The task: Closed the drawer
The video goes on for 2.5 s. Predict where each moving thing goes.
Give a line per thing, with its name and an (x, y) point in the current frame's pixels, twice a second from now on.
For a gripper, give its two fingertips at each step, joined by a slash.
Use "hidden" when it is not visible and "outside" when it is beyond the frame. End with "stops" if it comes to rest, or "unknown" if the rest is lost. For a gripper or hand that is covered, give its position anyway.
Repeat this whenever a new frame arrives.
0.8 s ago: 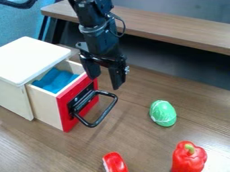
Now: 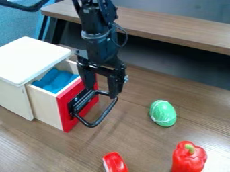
wooden drawer with red front and black handle: (63, 93) (63, 93) (63, 93) (51, 88) (42, 84) (39, 83)
black robot gripper: (90, 89)/(113, 99) (89, 98)/(112, 107) (87, 102)/(109, 111) (71, 92)/(93, 100) (61, 90)/(83, 98) (61, 91)/(83, 100)

